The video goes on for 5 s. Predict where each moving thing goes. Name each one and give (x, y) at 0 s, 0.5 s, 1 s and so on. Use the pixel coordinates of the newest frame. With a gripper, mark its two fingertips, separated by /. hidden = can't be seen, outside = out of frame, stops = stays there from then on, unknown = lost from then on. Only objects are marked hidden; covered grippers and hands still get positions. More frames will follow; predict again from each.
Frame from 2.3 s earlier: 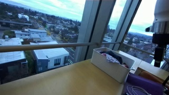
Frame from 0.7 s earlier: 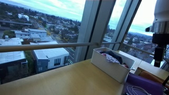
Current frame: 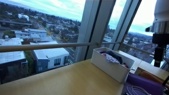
purple checkered garment: (112, 60) (112, 60) (112, 60) (112, 60) (112, 60) (112, 60) (111, 60) (111, 61) (111, 60) (112, 57) (112, 48)
dark navy garment: (113, 56) (113, 56) (113, 56) (113, 56) (113, 56) (113, 56) (112, 57) (111, 58) (112, 57) (114, 49) (114, 33)
gripper: (159, 61)/(157, 66) (159, 61)/(157, 66) (159, 61)/(157, 66) (151, 56)/(148, 61) (131, 48)/(126, 51) (120, 47)/(115, 49) (115, 58)/(109, 59) (112, 66)/(107, 67) (112, 65)/(110, 65) (114, 53)/(114, 53) (116, 35)/(116, 35)

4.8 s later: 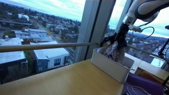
purple checkered garment: (112, 53) (110, 40) (92, 40) (86, 51) (79, 59) (84, 70) (82, 85) stops
dark navy garment: (115, 41) (113, 20) (103, 4) (86, 4) (86, 15) (94, 39) (89, 69) (89, 72) stops
beige drawstring garment: (110, 47) (108, 29) (100, 16) (88, 16) (83, 34) (90, 54) (85, 75) stops
gripper: (116, 43)/(116, 43) (115, 22)/(115, 22) outside outside (93, 12)/(93, 12) (100, 35)/(99, 35) (104, 32)/(99, 33) (111, 29)/(104, 29) (117, 40)/(110, 41) (118, 55)/(112, 56) (117, 62)/(111, 64)

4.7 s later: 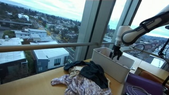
small cream sock: hidden hidden hidden hidden (108, 56) (112, 77) (112, 79) stops
brown plush moose: hidden hidden hidden hidden (114, 48) (115, 32) (105, 36) (91, 58) (85, 74) (83, 78) (83, 78)
gripper: (117, 60)/(111, 61) (117, 63)/(111, 64) (114, 64)/(112, 65) (112, 63)/(111, 64) (117, 47)/(116, 47) (121, 31)/(120, 31) (113, 34)/(112, 35) (105, 43)/(102, 45) (108, 41)/(101, 45) (113, 40)/(106, 43) (115, 44)/(109, 46)

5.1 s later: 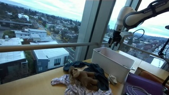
pink garment: hidden hidden hidden hidden hidden hidden hidden (103, 35) (88, 67) (82, 80) (82, 80)
gripper: (116, 46)/(110, 48) (117, 56)/(111, 58) (117, 66)/(111, 69) (115, 70)/(111, 72) (112, 68)/(110, 68) (112, 55)/(112, 55) (113, 36)/(113, 36) (110, 25)/(110, 25) (107, 29)/(104, 29) (115, 29)/(108, 30) (122, 47)/(115, 49)

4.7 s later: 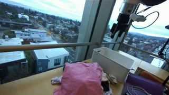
red plush radish with green leaves: hidden hidden hidden hidden hidden (116, 55) (110, 39) (96, 43) (86, 62) (83, 74) (83, 74)
gripper: (119, 37)/(112, 38) (124, 55)/(117, 57) (125, 66)/(118, 68) (124, 72)/(118, 74) (120, 72)/(118, 73) (119, 58)/(118, 58) (113, 42)/(112, 42) (99, 43)/(98, 44) (94, 57)/(88, 60) (95, 56)/(87, 61) (95, 56)/(87, 61)

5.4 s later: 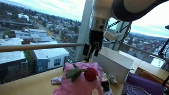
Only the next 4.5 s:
purple checkered garment: (82, 85) (82, 85) (82, 85) (82, 85) (82, 85) (79, 85) (77, 86) stops
pink garment: (82, 80) (82, 80) (82, 80) (80, 81) (79, 82) (76, 81) (81, 68) (91, 50) (113, 36) (120, 43)
red plush radish with green leaves: (83, 74) (83, 74) (83, 74) (82, 78) (81, 79) (79, 74) (86, 55) (97, 30) (118, 18) (124, 29)
gripper: (95, 56)/(87, 61) (95, 57)/(87, 62) (93, 66)/(84, 72) (94, 74)/(85, 81) (92, 81)/(84, 87) (87, 78)/(84, 79) (86, 65)/(86, 65) (100, 35)/(100, 35) (120, 24)/(120, 24) (126, 33)/(126, 33)

